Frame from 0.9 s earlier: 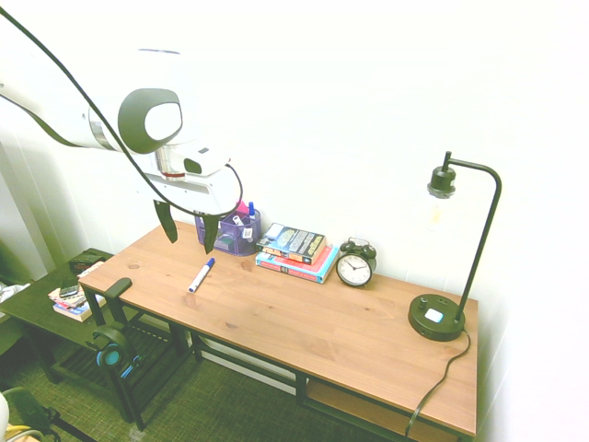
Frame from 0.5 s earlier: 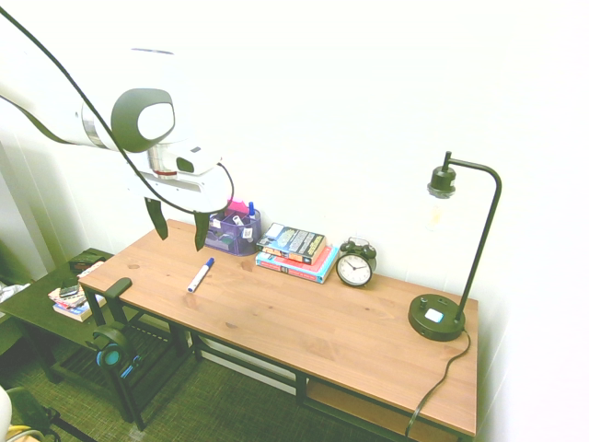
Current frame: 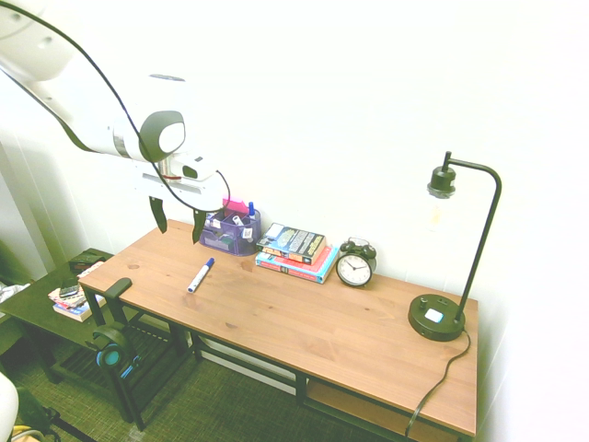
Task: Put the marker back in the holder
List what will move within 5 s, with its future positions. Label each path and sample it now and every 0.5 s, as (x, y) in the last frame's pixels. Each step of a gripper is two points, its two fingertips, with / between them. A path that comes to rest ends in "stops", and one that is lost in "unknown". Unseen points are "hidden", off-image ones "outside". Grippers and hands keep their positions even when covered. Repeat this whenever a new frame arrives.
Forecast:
white marker with blue cap: (202, 275) (202, 275) (202, 275) (202, 275) (202, 275) (202, 275) (202, 275) (201, 265) (200, 239) (199, 205) (201, 197)
gripper: (196, 240)/(166, 230) (208, 256)/(181, 248) (213, 266)/(187, 258) (215, 272)/(190, 264) (214, 273)/(189, 265) (213, 271)/(191, 264) (211, 272)/(201, 269) (207, 269)/(204, 268) (200, 232)/(198, 231) (209, 189)/(207, 188) (198, 184)/(196, 183)

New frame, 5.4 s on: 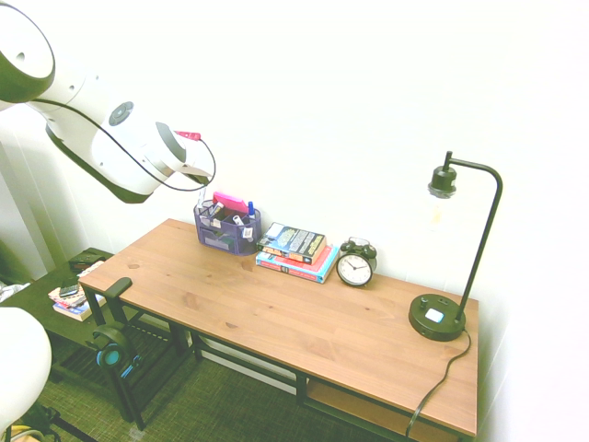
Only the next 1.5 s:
white marker with blue cap: (202, 190) (203, 198) (203, 203) (201, 218)

